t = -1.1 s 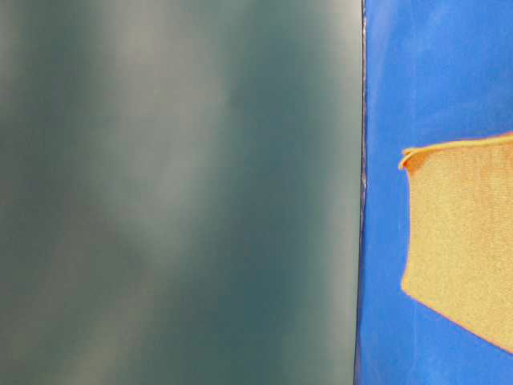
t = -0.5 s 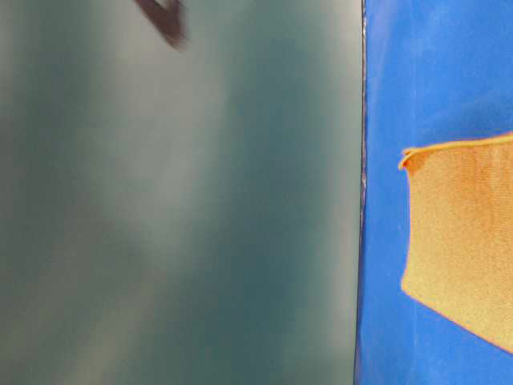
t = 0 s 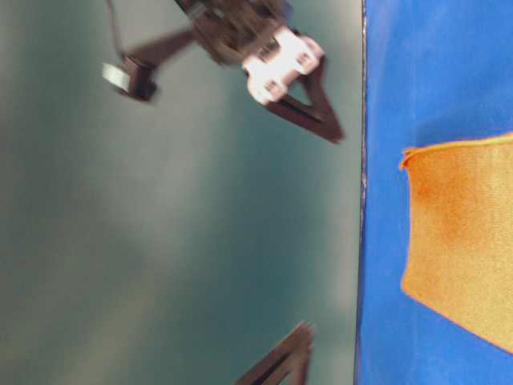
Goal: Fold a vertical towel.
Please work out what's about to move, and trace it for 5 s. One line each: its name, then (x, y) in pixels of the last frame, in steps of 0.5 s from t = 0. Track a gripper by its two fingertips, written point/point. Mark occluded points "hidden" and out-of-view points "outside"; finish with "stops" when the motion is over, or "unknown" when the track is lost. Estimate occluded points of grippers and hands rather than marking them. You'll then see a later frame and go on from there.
orange towel: (467, 234) (467, 234) (466, 233) (465, 230) (448, 227) (431, 224) (422, 221) (451, 216) (483, 210) (485, 212) (486, 214)
left gripper: (304, 323)/(313, 327) (382, 286)/(390, 291) (411, 275)/(418, 279) (411, 275)/(415, 278) (369, 275)/(374, 278) (327, 275)/(332, 278) (313, 280)/(319, 285) (416, 310)/(424, 317) (501, 311)/(509, 315) (498, 309)/(511, 316) (470, 319)/(501, 341)
right gripper: (336, 142)/(342, 138) (399, 160)/(405, 157) (419, 164)/(425, 162) (415, 161)/(419, 158) (374, 157)/(378, 153) (333, 153)/(338, 149) (313, 145)/(318, 141) (377, 122)/(384, 118) (476, 121)/(482, 115) (480, 122)/(497, 118) (453, 121)/(484, 114)

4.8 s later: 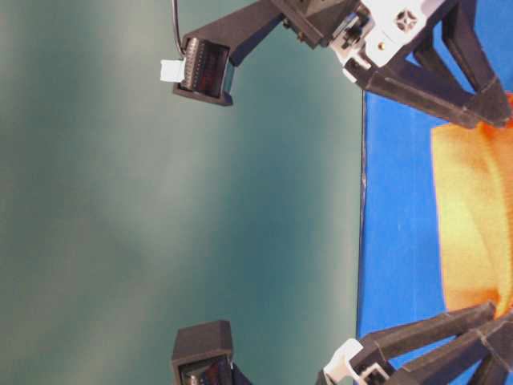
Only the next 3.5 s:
left gripper: (492, 306)/(511, 316) (440, 339)/(483, 377) outside outside outside outside outside outside
right gripper: (472, 125)/(506, 122) (425, 115)/(453, 102) (224, 47)/(239, 37) outside outside outside outside outside

